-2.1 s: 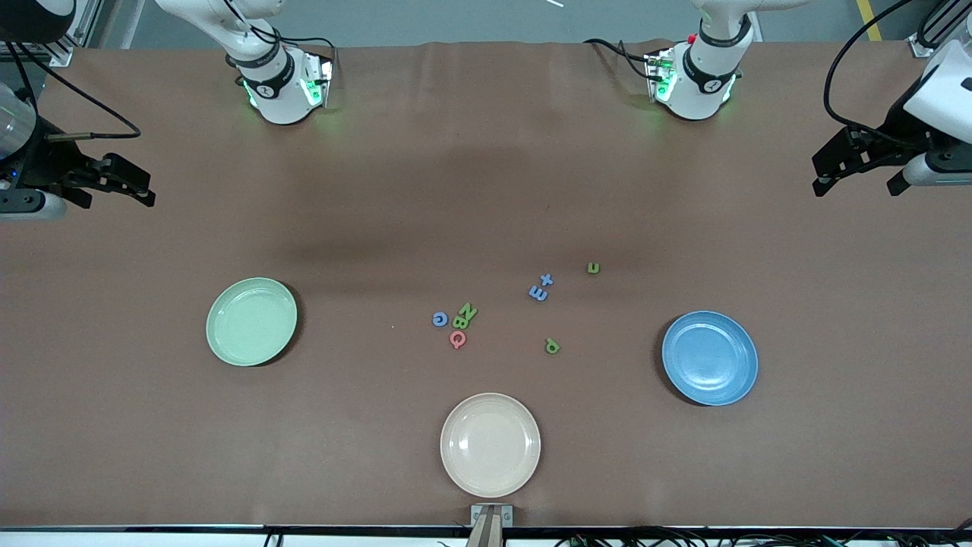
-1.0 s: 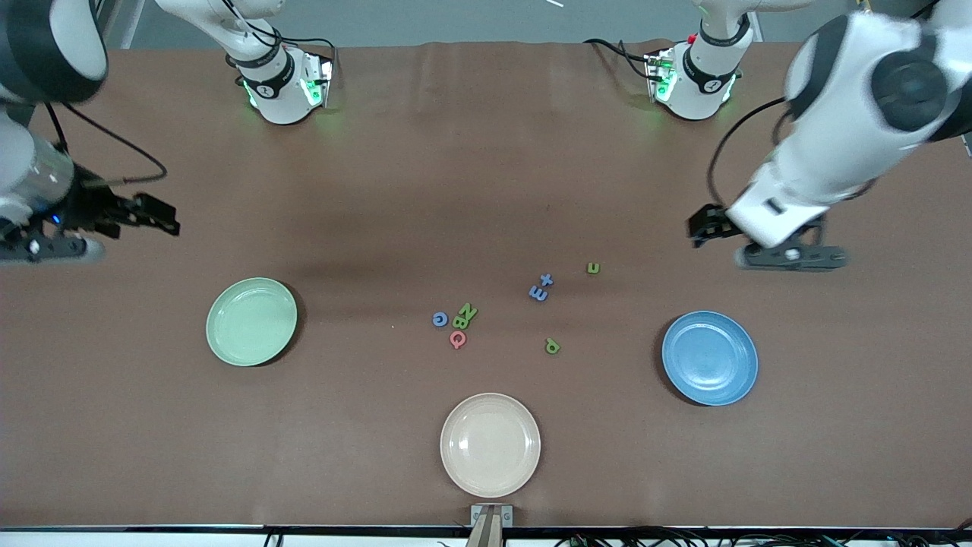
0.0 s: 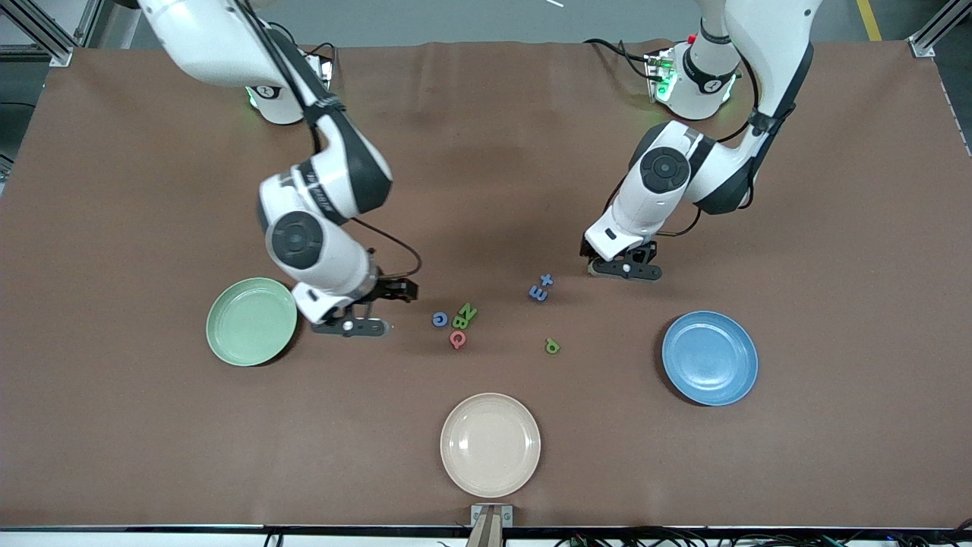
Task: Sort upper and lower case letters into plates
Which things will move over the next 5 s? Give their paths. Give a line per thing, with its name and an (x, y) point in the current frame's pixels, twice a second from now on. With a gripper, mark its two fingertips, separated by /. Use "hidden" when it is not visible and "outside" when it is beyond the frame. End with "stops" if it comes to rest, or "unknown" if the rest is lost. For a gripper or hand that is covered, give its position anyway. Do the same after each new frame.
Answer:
red letter Q: (457, 339) (457, 339) (457, 339) hidden hidden hidden hidden (269, 333) (268, 312) hidden hidden
green letter u: (592, 267) hidden hidden hidden hidden hidden hidden (712, 352) stops
robot's left gripper: (591, 262)/(624, 266) (583, 266)/(609, 270) (581, 268)/(602, 271) (583, 268)/(601, 271) (591, 279)/(602, 281) (653, 321)/(666, 322) (718, 336)/(731, 338) (713, 348)/(747, 352) (673, 354)/(719, 355) (594, 351)/(630, 342) (557, 355)/(580, 340)
robot's right gripper: (362, 296)/(405, 298) (417, 306)/(458, 310) (430, 326)/(463, 329) (440, 336)/(472, 339) (445, 336)/(468, 338) (439, 345)/(454, 346) (350, 359)/(366, 359) (266, 332)/(281, 329) (259, 305)/(273, 302) (247, 308)/(280, 302) (319, 309)/(358, 314)

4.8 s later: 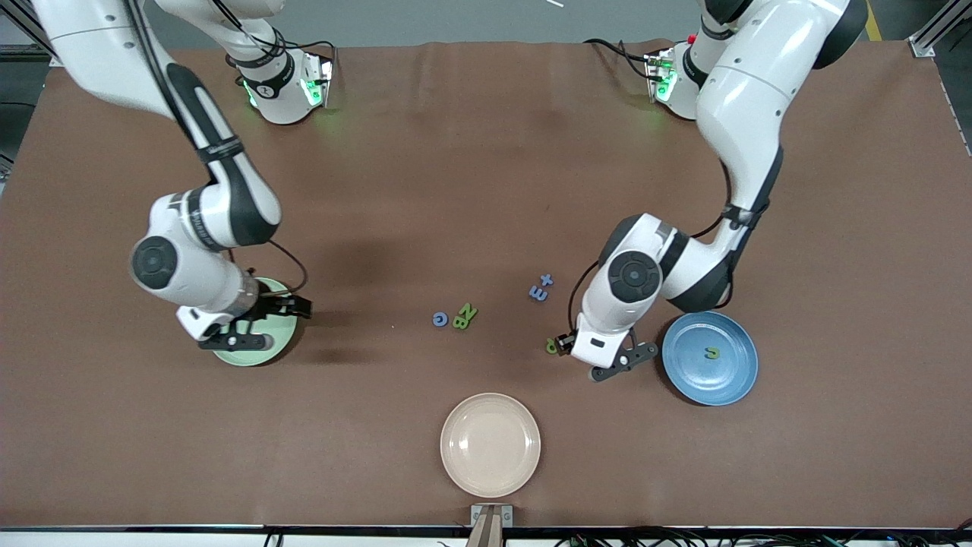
blue letter G: (439, 319) hidden hidden hidden hidden (439, 319) hidden (386, 337) hidden hidden hidden
green lowercase b: (551, 346) hidden hidden hidden hidden hidden hidden hidden (680, 356) stops
robot's left gripper: (569, 350)/(598, 338) (550, 358)/(570, 342) (546, 360)/(563, 344) (549, 356)/(558, 348) (571, 370)/(580, 362) (637, 372)/(648, 365) (684, 361)/(695, 357) (673, 363)/(704, 351) (618, 330)/(658, 317) (563, 309)/(597, 292) (536, 289)/(563, 277)
robot's right gripper: (266, 315)/(305, 314) (370, 312)/(408, 321) (401, 321)/(439, 327) (411, 315)/(450, 320) (410, 314)/(448, 319) (412, 315)/(449, 319) (424, 318)/(443, 320) (391, 330)/(405, 331) (262, 330)/(277, 327) (232, 307)/(246, 303) (228, 310)/(257, 302)

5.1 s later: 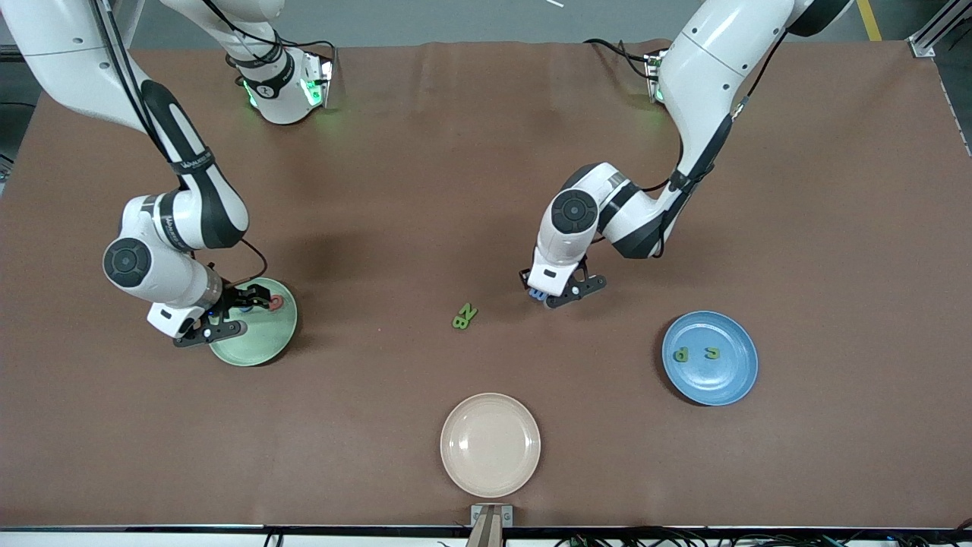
green letter B: (460, 322) (460, 322) (460, 322) hidden hidden hidden hidden hidden hidden hidden (276, 328)
robot's left gripper: (534, 285)/(560, 274) (530, 278)/(555, 269) (534, 279)/(555, 271) (542, 285)/(559, 278) (546, 285)/(556, 281) (555, 310)/(565, 306) (632, 351)/(643, 348) (697, 364)/(709, 362) (702, 364)/(723, 361) (681, 354)/(725, 349) (612, 326)/(654, 314)
robot's right gripper: (230, 314)/(266, 305) (313, 310)/(354, 312) (399, 308)/(435, 323) (433, 317)/(467, 334) (446, 320)/(473, 332) (451, 317)/(472, 326) (446, 323)/(459, 328) (351, 340)/(366, 343) (273, 332)/(288, 332) (268, 325)/(282, 324) (270, 323)/(306, 324)

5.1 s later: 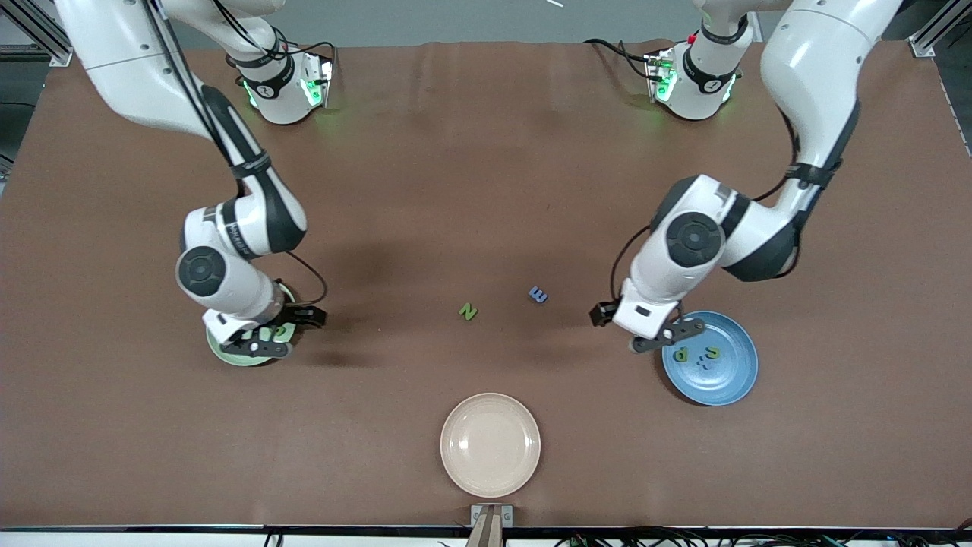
green letter N: (468, 311) (468, 311) hidden hidden (468, 311) (466, 313) hidden hidden (258, 334) stops
robot's left gripper: (604, 323)/(645, 310) (546, 308)/(578, 292) (526, 308)/(551, 290) (528, 307)/(548, 291) (532, 305)/(546, 293) (560, 327)/(569, 320) (609, 346)/(620, 339) (658, 362)/(669, 357) (703, 371)/(716, 367) (733, 366)/(746, 363) (728, 368)/(741, 367)
robot's right gripper: (278, 322)/(316, 324) (389, 302)/(425, 318) (439, 300)/(470, 324) (448, 302)/(473, 322) (457, 301)/(476, 316) (462, 302)/(476, 313) (427, 319)/(438, 327) (309, 331)/(324, 335) (252, 330)/(266, 331) (244, 328)/(257, 329) (237, 326)/(261, 327)

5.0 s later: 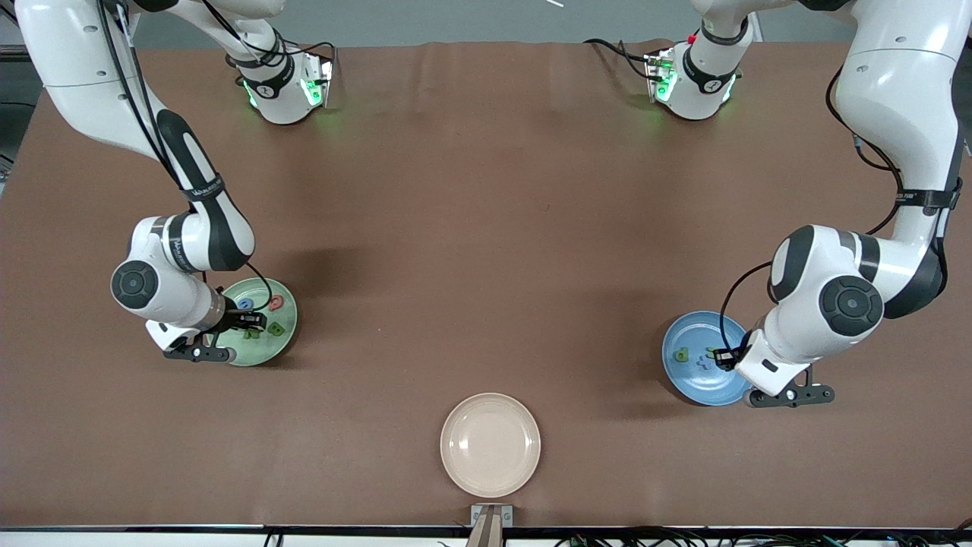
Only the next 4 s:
robot's left gripper: (728, 368)/(742, 366) (719, 365)/(733, 365) (709, 372)/(724, 371) (722, 387)/(769, 386) (777, 340)/(840, 340) (789, 257)/(859, 261) (822, 183)/(888, 189) (812, 147)/(880, 153) (810, 150)/(876, 150)
robot's right gripper: (238, 326)/(261, 327) (218, 325)/(258, 326) (169, 282)/(216, 283) (126, 265)/(179, 268) (119, 266)/(171, 269) (122, 263)/(174, 265) (109, 243)/(163, 244) (103, 230)/(157, 231) (101, 216)/(156, 216)

